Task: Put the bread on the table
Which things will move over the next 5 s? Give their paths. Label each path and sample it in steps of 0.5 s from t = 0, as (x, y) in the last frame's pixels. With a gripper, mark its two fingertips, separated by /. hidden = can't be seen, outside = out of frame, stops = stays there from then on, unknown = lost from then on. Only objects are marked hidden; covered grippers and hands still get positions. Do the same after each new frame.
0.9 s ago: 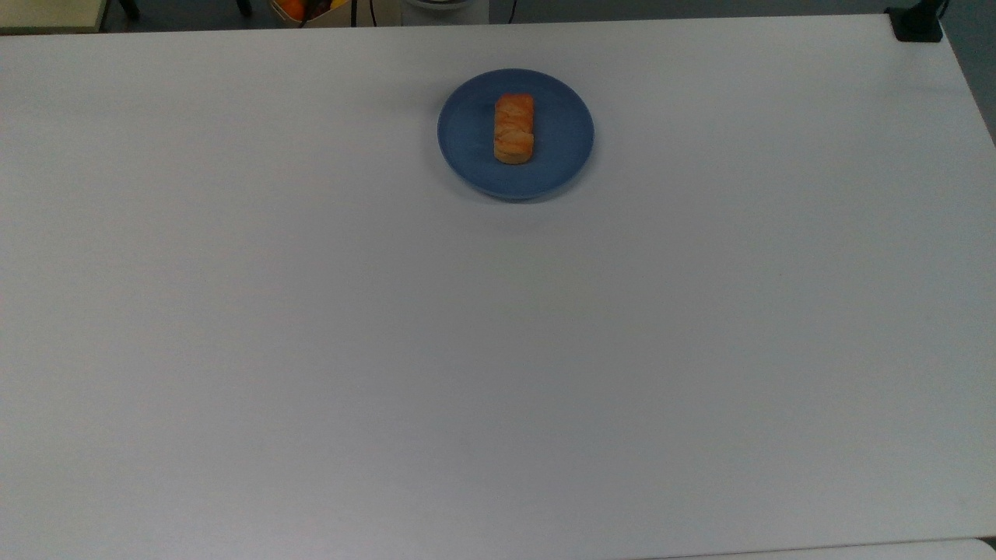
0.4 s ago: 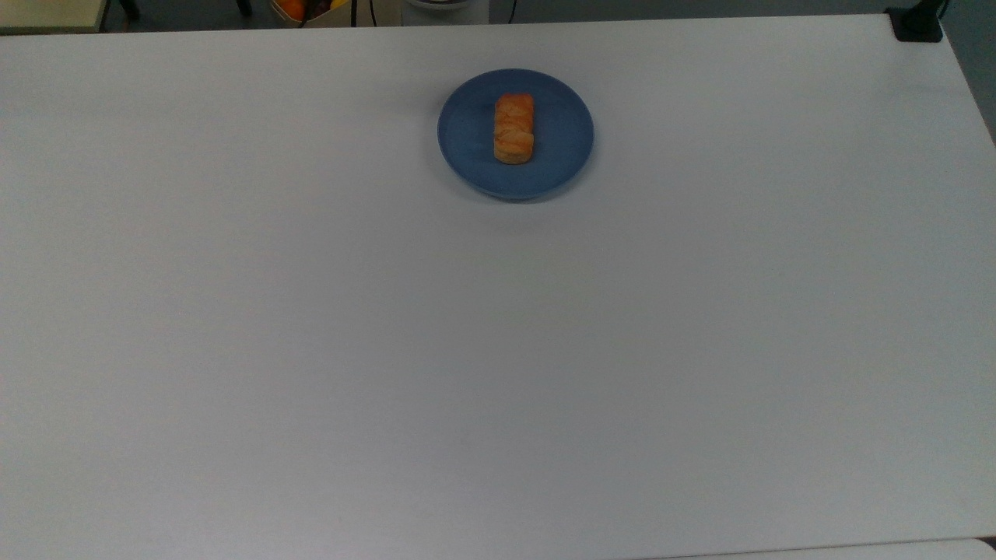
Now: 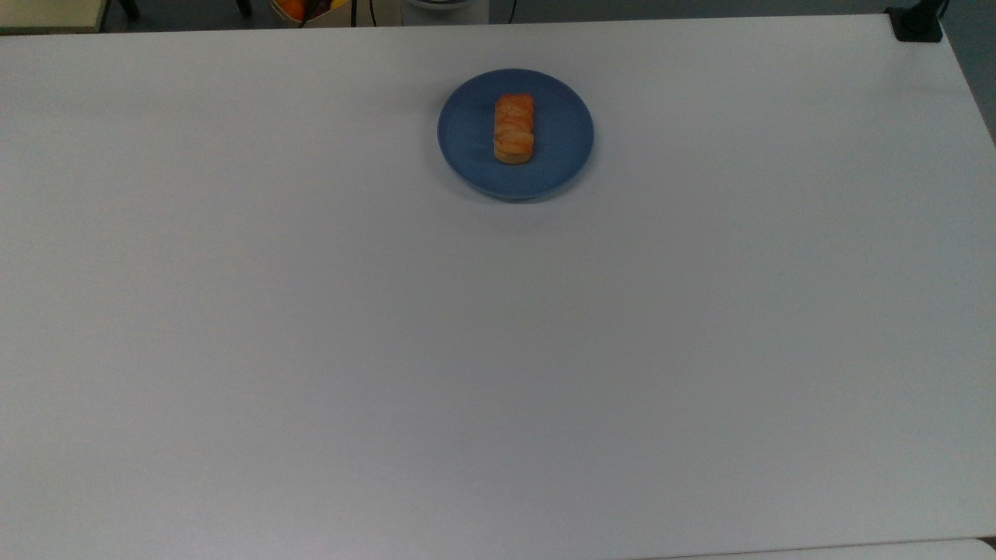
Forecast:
orange bread roll: (514, 128) (514, 128) (514, 128) (514, 128) (514, 128) (511, 129) (508, 125) (501, 104) (470, 112) (436, 192) (390, 293)
black two-finger gripper: outside outside (436, 54)/(514, 52) (464, 93)/(536, 96) (470, 122)/(536, 128) (486, 133)/(528, 137) (494, 130)/(522, 132) (485, 108)/(515, 109) (453, 117)/(486, 117) (419, 200)/(455, 198) (372, 301)/(410, 300)

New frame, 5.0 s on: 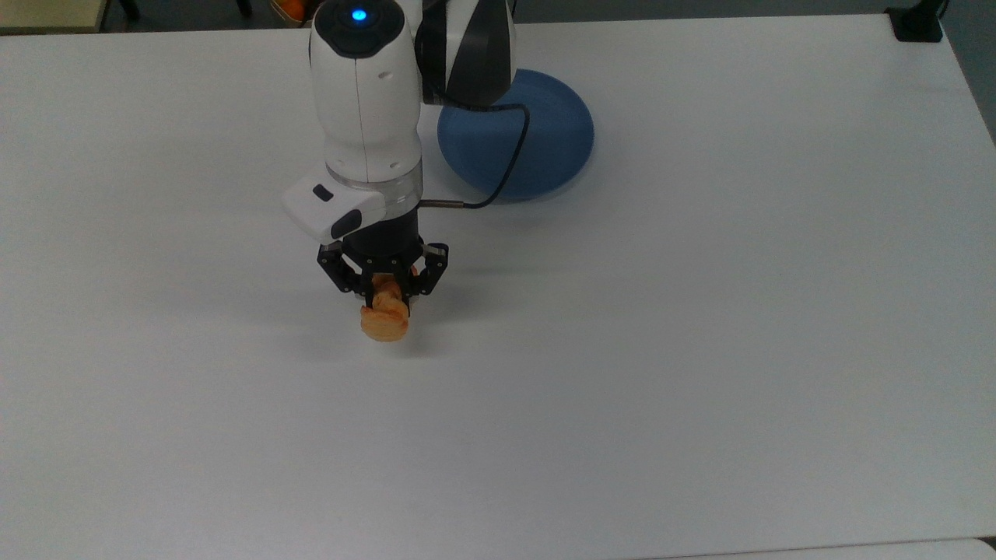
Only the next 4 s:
orange bread roll: (388, 299) (388, 324) (392, 332) stops
black two-finger gripper: (369, 306)/(408, 306) (367, 332)/(411, 332) (350, 337)/(424, 338) (331, 291)/(418, 294) (316, 98)/(412, 107) outside outside outside outside

